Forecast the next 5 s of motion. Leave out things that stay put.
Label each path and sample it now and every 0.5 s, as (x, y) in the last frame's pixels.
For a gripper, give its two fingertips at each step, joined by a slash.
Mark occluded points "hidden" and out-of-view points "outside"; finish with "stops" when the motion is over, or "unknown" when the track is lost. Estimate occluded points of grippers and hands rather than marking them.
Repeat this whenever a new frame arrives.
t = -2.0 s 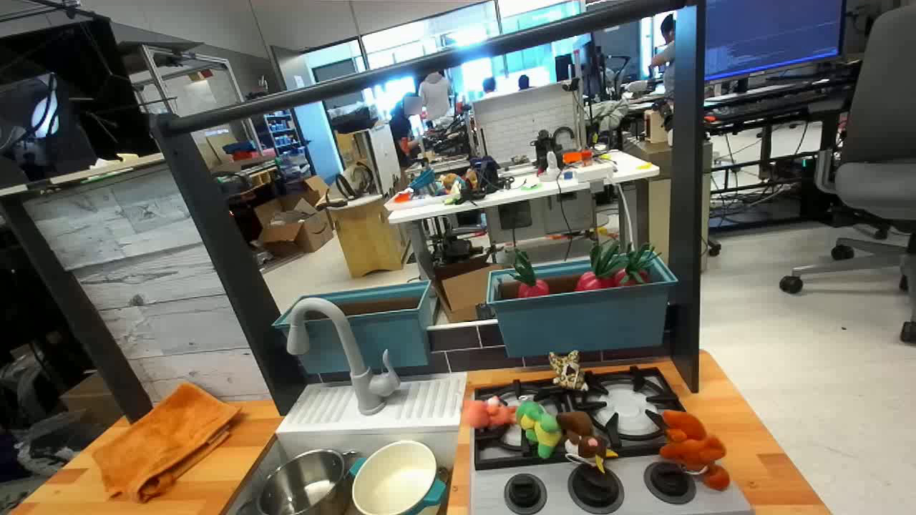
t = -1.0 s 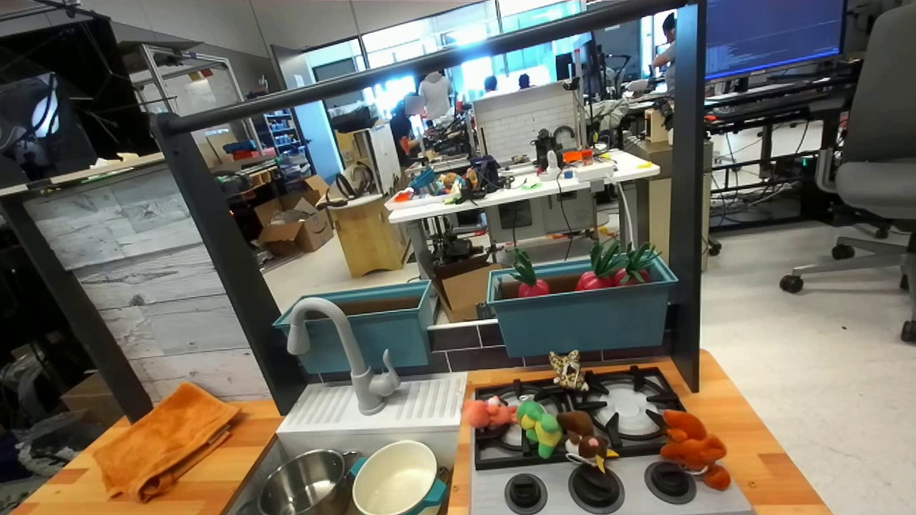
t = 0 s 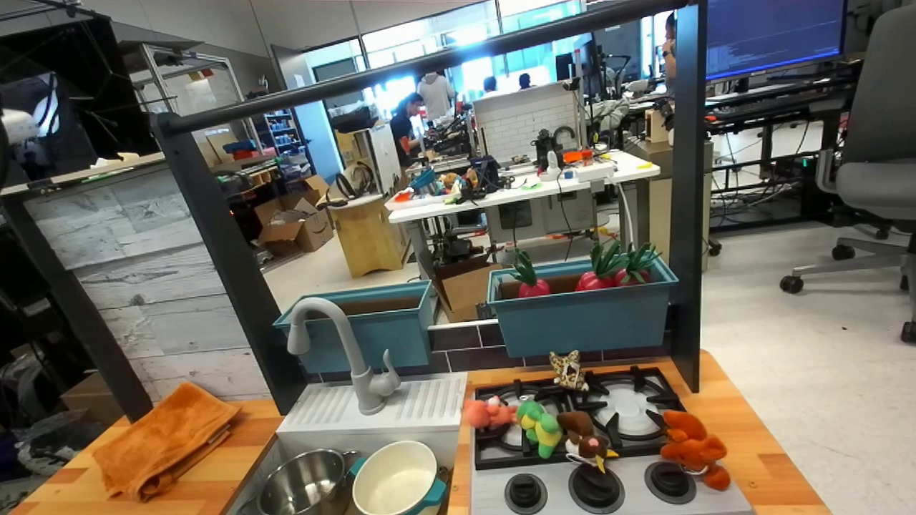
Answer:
orange towel: (165, 442) (165, 442) (165, 442) (165, 442) (165, 442) (165, 442) (167, 445) (138, 460) (121, 460) (209, 431) (202, 438)
gripper: (52, 329)/(10, 314) (100, 377)/(66, 359) (108, 380)/(77, 360) (164, 414)/(136, 395) (187, 440)/(161, 421) (184, 428)/(159, 411) (191, 446)/(168, 429) (189, 464)/(164, 450) (115, 494)/(84, 483) (273, 420)/(253, 405) (249, 439)/(231, 424)

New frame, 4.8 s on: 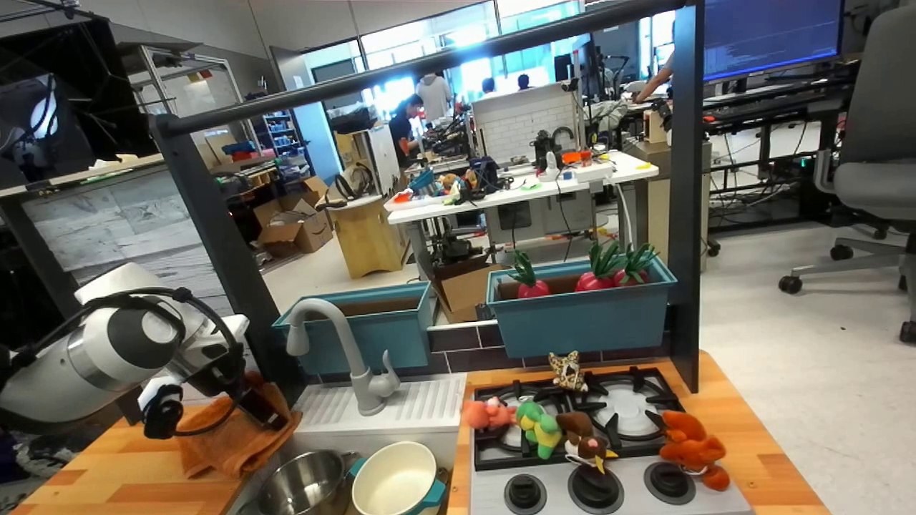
orange towel: (236, 428) (150, 453) (196, 446) (164, 452) (121, 463) (179, 456) (114, 471) (103, 467) (144, 455) (128, 455) (165, 443)
gripper: (282, 423)/(265, 407) (182, 463)/(162, 448) (255, 437)/(243, 424) (246, 436)/(227, 432) (155, 466)/(131, 462) (264, 429)/(247, 428) (174, 459)/(152, 458) (168, 457)/(146, 457) (257, 423)/(239, 427) (162, 440)/(139, 438) (221, 428)/(201, 425)

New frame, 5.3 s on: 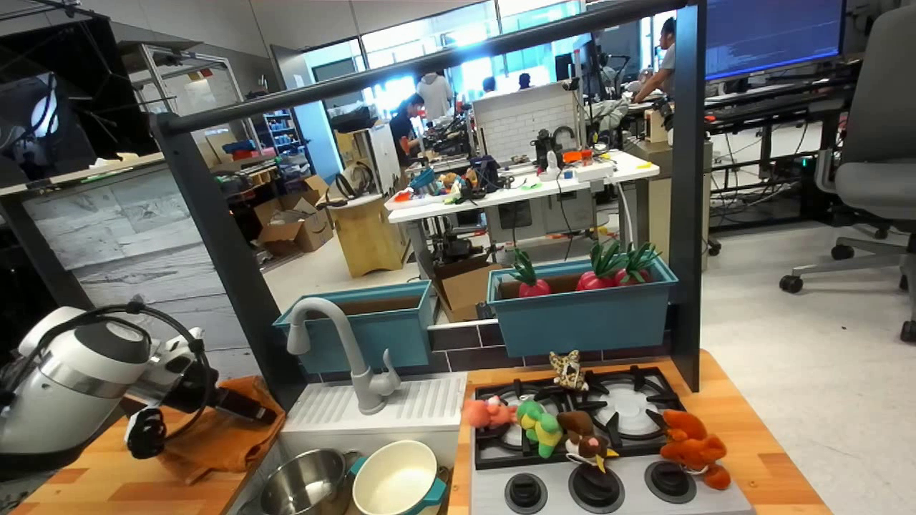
orange towel: (218, 431) (137, 443) (129, 448) (212, 437) (212, 443) (213, 449) (187, 459) (132, 472) (177, 458) (185, 453) (117, 462)
gripper: (273, 417)/(256, 412) (180, 430)/(158, 423) (184, 444)/(163, 436) (245, 433)/(227, 425) (96, 491)/(66, 485) (188, 449)/(167, 443) (256, 426)/(243, 422) (136, 495)/(119, 490) (240, 444)/(230, 433) (231, 451)/(221, 439) (121, 454)/(100, 442)

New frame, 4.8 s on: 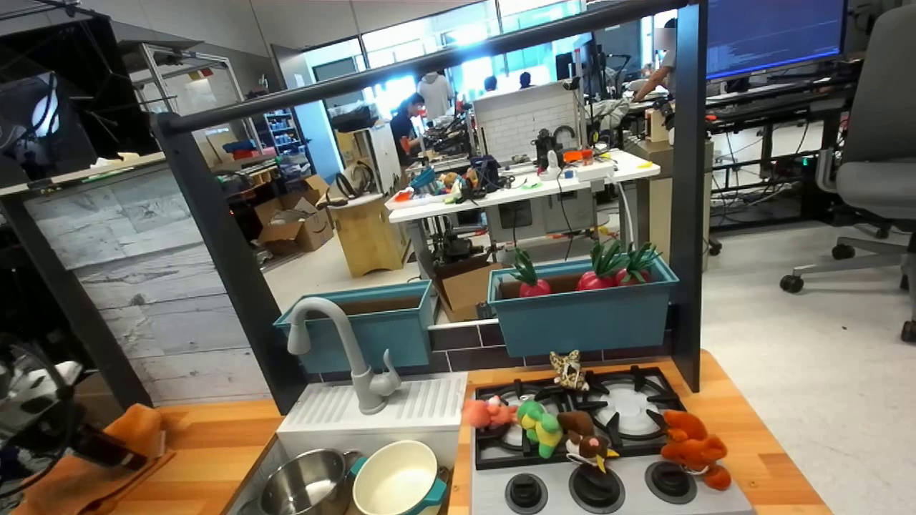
orange towel: (97, 466) (146, 456) (161, 451) (174, 446) (188, 442) stops
pink plush toy: (490, 413) (490, 413) (490, 413) (490, 413) (490, 413) (490, 413) (490, 413) (490, 413) (490, 413) (494, 410) (488, 395)
gripper: (141, 461)/(123, 449) (187, 446)/(169, 435) (228, 411)/(206, 404) (240, 349)/(221, 344) (243, 361)/(226, 358) (293, 419)/(280, 418) (334, 426)/(320, 413) (422, 374)/(404, 370) (508, 423)/(492, 395) (507, 421)/(500, 403) (499, 405)/(496, 399)

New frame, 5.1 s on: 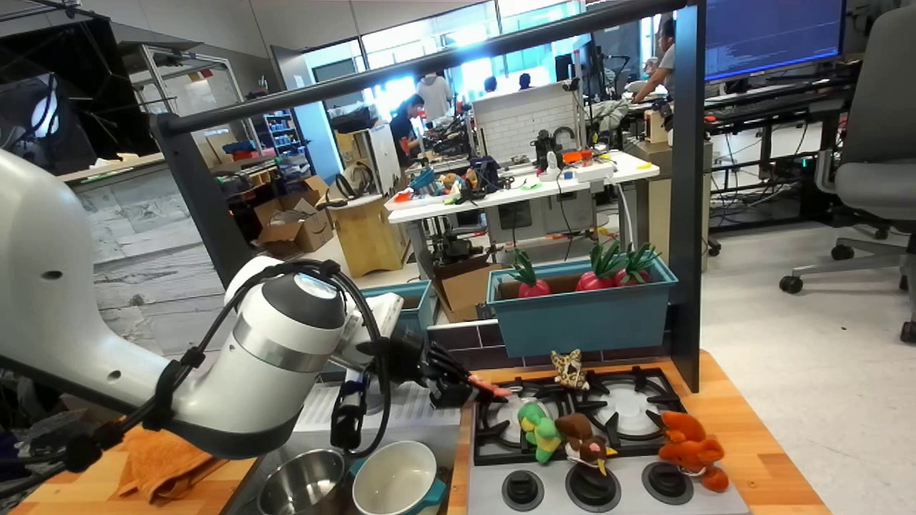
pink plush toy: (485, 389) (411, 415) (386, 438) (401, 481) (405, 489) stops
green and yellow plush toy: (540, 431) (540, 431) (540, 431) (540, 431) (540, 431) (542, 434) (545, 438) (549, 442) (508, 414) (402, 393) (302, 431)
gripper: (489, 395)/(486, 390) (421, 419)/(418, 414) (392, 449)/(386, 438) (403, 441)/(388, 423) (476, 390)/(460, 364) (516, 427)/(508, 384) (536, 450)/(533, 402) (546, 432)/(545, 411) (521, 412)/(520, 406) (401, 374)/(400, 370) (278, 437)/(276, 433)

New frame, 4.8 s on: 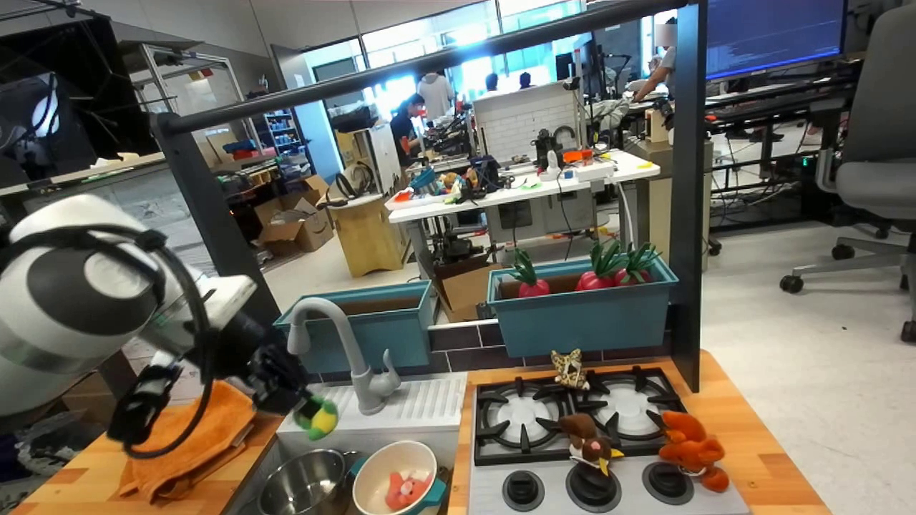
green and yellow plush toy: (316, 415) (285, 455) (315, 479) stops
brown plush duck: (588, 442) (588, 442) (588, 442) (588, 442) (588, 442) (588, 442) (591, 443) (585, 441) (491, 437) (384, 433) (338, 433)
gripper: (313, 412)/(312, 408) (280, 451)/(273, 443) (296, 449)/(279, 428) (387, 395)/(368, 365) (508, 432)/(496, 385) (558, 472)/(563, 416) (567, 435)/(572, 414) (564, 421)/(564, 420) (494, 438)/(494, 437) (355, 415)/(355, 414) (318, 420)/(318, 419)

